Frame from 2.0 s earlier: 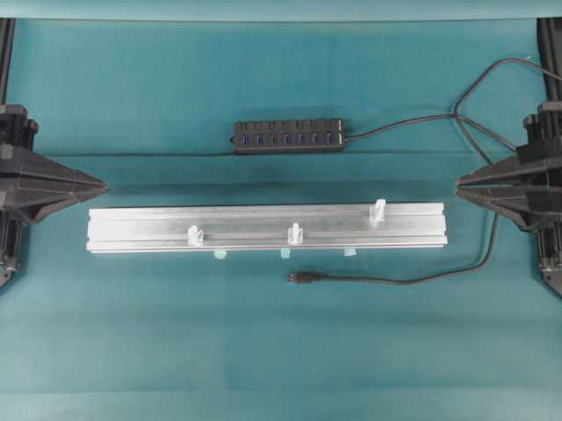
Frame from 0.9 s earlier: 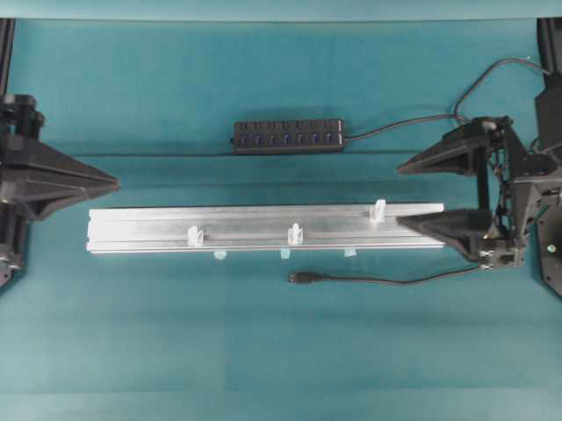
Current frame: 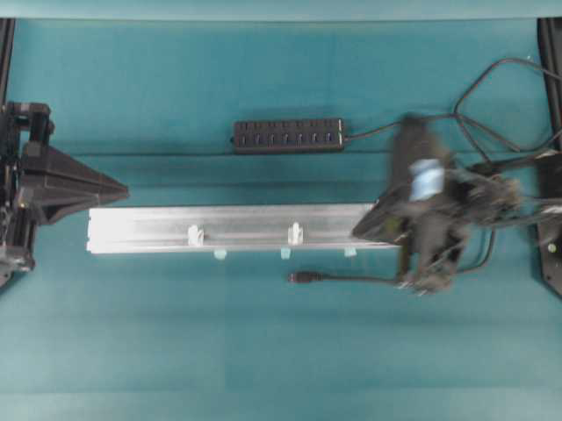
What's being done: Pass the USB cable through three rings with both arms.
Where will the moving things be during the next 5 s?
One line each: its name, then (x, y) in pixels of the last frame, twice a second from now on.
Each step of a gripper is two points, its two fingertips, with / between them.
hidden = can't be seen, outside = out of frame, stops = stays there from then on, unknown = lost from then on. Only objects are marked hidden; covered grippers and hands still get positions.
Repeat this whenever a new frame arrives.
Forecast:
robot's right gripper: (361, 230)/(361, 230) (330, 254)/(330, 244) (327, 290)/(326, 235) (333, 294)/(332, 246) (324, 298)/(327, 253) (328, 300)/(332, 256) (327, 298)/(329, 255) (316, 301)/(318, 257) (325, 301)/(322, 257) (327, 300)/(324, 257) (327, 284)/(327, 273)

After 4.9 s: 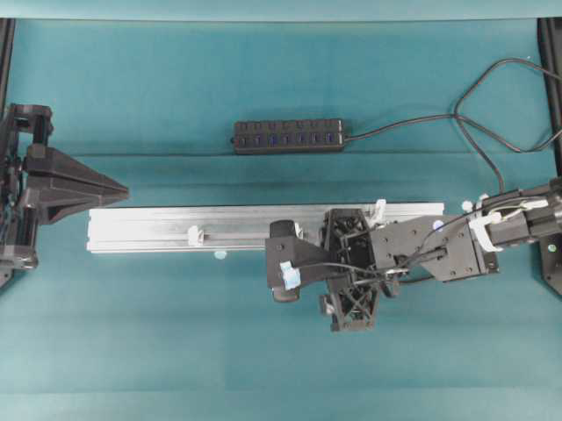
black USB cable plug: hidden hidden (305, 278) (307, 274) (331, 256) hidden hidden hidden hidden (402, 209) (398, 208)
robot's right gripper: (328, 289)/(326, 267) (327, 278)/(326, 277) (325, 278)/(325, 277) (328, 273)/(327, 271) (356, 258)/(356, 257) (395, 221)/(395, 220) (440, 212)/(440, 210) (455, 211)/(455, 209) (453, 202)/(453, 201) (432, 205)/(432, 203) (421, 207)/(421, 206)

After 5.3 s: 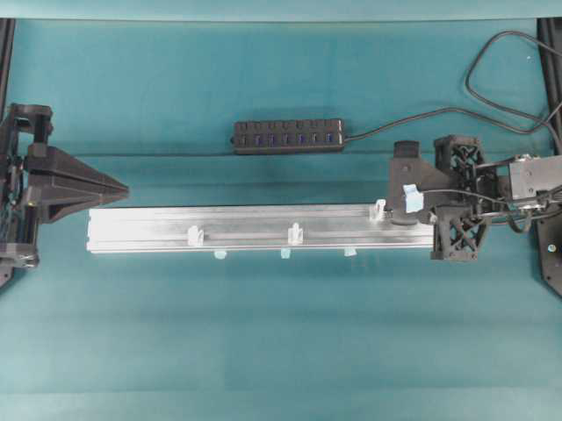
black USB cable plug: (394, 208) (379, 208) (373, 210) (369, 210) stops
robot's left gripper: (125, 188)/(124, 190) (127, 189)/(126, 191) (166, 184)/(165, 194) (269, 154)/(276, 207) (334, 164)/(343, 212) (349, 174)/(358, 220) (364, 202)/(370, 246) (364, 198)/(371, 238) (365, 200)/(370, 232) (368, 208)/(370, 221) (367, 209)/(369, 222)
robot's right gripper: (418, 208)/(418, 206) (403, 209)/(403, 208) (396, 211)/(396, 209) (392, 212)/(392, 210) (389, 212)/(390, 211) stops

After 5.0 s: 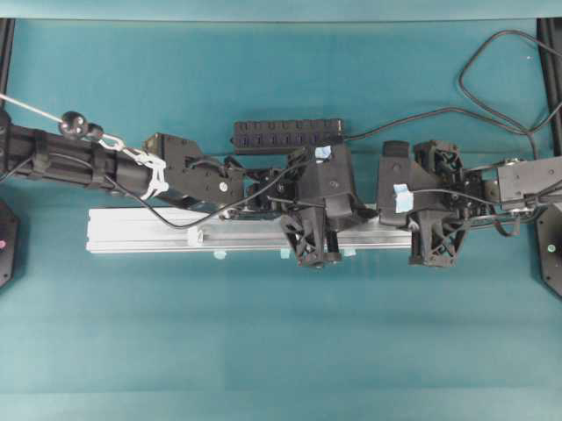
black USB cable plug: (366, 212) (359, 210) (346, 206) (338, 203) (338, 203) (337, 204) (335, 211) (331, 219) (315, 232) (302, 232) (294, 232)
robot's left gripper: (367, 209)/(369, 222) (361, 206)/(362, 220) (346, 200)/(348, 214) (342, 196)/(343, 211) (341, 196)/(343, 211) (341, 195)/(342, 209) (326, 186)/(330, 225) (282, 168)/(286, 225) (241, 172)/(247, 228) (240, 173)/(246, 229) (242, 177)/(248, 231)
robot's right gripper: (390, 217)/(390, 212) (394, 236)/(397, 190) (388, 230)/(391, 185) (358, 228)/(361, 183) (346, 211)/(349, 186) (347, 203)/(347, 200) (347, 208)/(347, 205) (343, 224)/(343, 221) (336, 234)/(336, 232) (315, 233)/(315, 230) (304, 237)/(304, 234)

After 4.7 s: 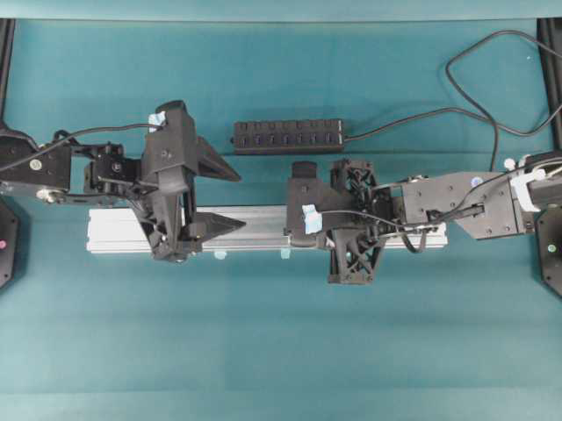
black USB cable plug: (299, 232) (291, 232) (291, 233) (294, 234) (292, 235) (292, 235) (292, 235) (284, 234) (270, 232) (265, 230) (260, 229)
robot's left gripper: (240, 173)/(246, 229) (249, 181)/(255, 234) (263, 206)/(267, 258) (283, 211)/(287, 261) (286, 211)/(290, 261) (289, 228)/(290, 243) (291, 229)/(292, 242) (282, 228)/(283, 241) (263, 229)/(264, 242) (256, 225)/(256, 239) (254, 224)/(255, 237)
robot's right gripper: (311, 233)/(311, 231) (303, 238)/(303, 235) (304, 237)/(304, 235) (306, 239)/(306, 236) (303, 239)/(303, 237) (303, 239)/(303, 237) (304, 239)/(305, 236) (312, 263)/(316, 215) (307, 258)/(311, 207) (284, 254)/(289, 202) (278, 256)/(283, 204)

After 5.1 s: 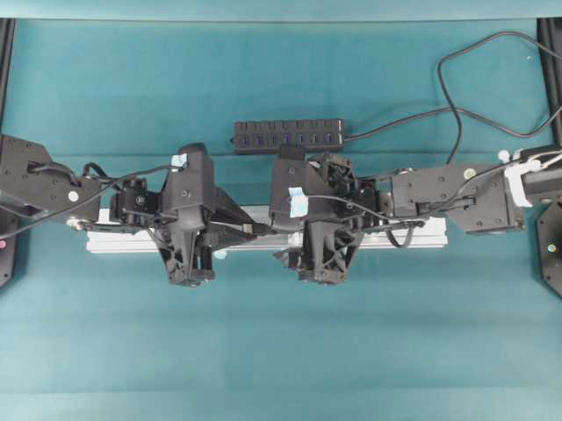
black USB cable plug: (260, 229) (260, 229) (260, 229) (246, 227) (235, 229) (224, 232) (217, 235) (215, 235) (208, 234) (193, 232) (185, 232)
robot's left gripper: (254, 224)/(255, 237) (254, 224)/(255, 237) (254, 224)/(255, 237) (235, 194)/(241, 248) (194, 188)/(199, 240) (153, 191)/(157, 243) (147, 189)/(151, 241) (147, 190)/(151, 241) (142, 191)/(146, 243) (135, 191)/(139, 243) (138, 194)/(141, 244)
robot's right gripper: (276, 257)/(280, 205) (274, 236)/(274, 226) (272, 232)/(272, 230) (259, 230)/(260, 228) (247, 229)/(248, 227) (244, 231)/(244, 229) (231, 239)/(231, 237) (230, 237)/(231, 235) (226, 236)/(226, 235) (209, 234)/(210, 232) (200, 235)/(201, 234)

